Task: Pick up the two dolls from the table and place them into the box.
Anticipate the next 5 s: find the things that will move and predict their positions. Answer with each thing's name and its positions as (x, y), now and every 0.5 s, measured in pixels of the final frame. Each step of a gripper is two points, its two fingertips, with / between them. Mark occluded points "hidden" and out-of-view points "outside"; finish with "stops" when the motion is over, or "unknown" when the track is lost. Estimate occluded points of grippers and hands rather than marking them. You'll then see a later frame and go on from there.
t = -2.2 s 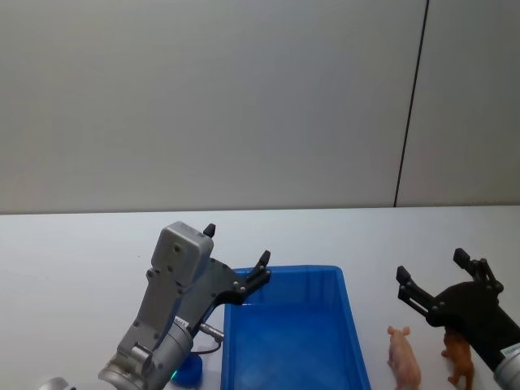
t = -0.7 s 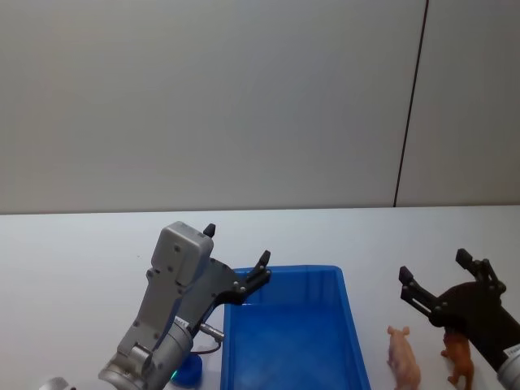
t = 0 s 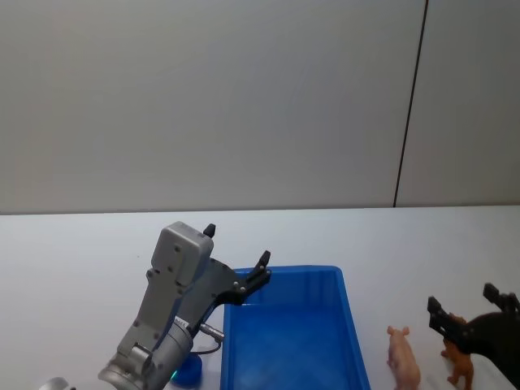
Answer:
brown toy lion: (457, 350) (457, 350) (457, 350) (451, 346) (444, 324) (421, 296) (374, 283) (297, 306) (265, 332) (272, 343) (272, 344)
robot's right gripper: (431, 303)/(484, 289) (442, 337)/(495, 327) (434, 356)/(485, 349) (433, 361)/(461, 358) (436, 343)/(450, 341) (417, 310)/(431, 307) (366, 300)/(380, 294) (313, 299)/(334, 287) (301, 301)/(340, 278) (329, 293)/(374, 272) (360, 311)/(408, 293)

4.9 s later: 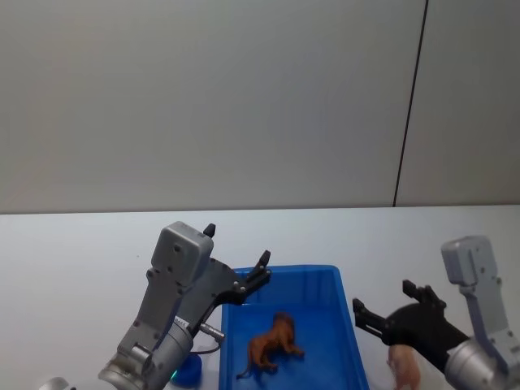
pink toy pig: (404, 360) (404, 360) (404, 360) (404, 360) (406, 346) (402, 322) (361, 304) (312, 341) (314, 345) (317, 350) (318, 353)
robot's right gripper: (355, 305)/(402, 286) (369, 340)/(417, 324) (367, 371)/(415, 354) (379, 380)/(416, 368) (399, 368)/(418, 363) (393, 336)/(412, 329) (352, 308)/(370, 299) (310, 299)/(340, 283) (310, 296)/(356, 276) (342, 289)/(390, 271) (362, 287)/(411, 272)

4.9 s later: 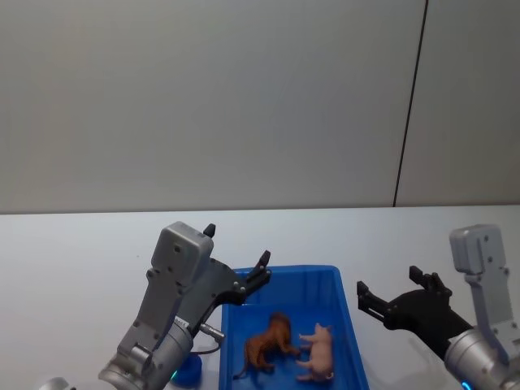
round blue toy: (185, 366) (185, 366) (185, 366) (185, 366) (185, 366) (185, 366) (187, 361) (193, 348) (198, 335) (209, 304) (252, 295)
robot's left gripper: (211, 229)/(263, 254) (202, 234)/(254, 259) (180, 255)/(231, 278) (160, 286)/(209, 307) (149, 310)/(197, 330) (153, 330)/(197, 348) (164, 344)/(187, 354) (180, 344)/(192, 349) (188, 319)/(195, 323) (200, 290)/(204, 292) (240, 274)/(250, 281)
robot's right gripper: (360, 287)/(409, 272) (368, 287)/(418, 272) stops

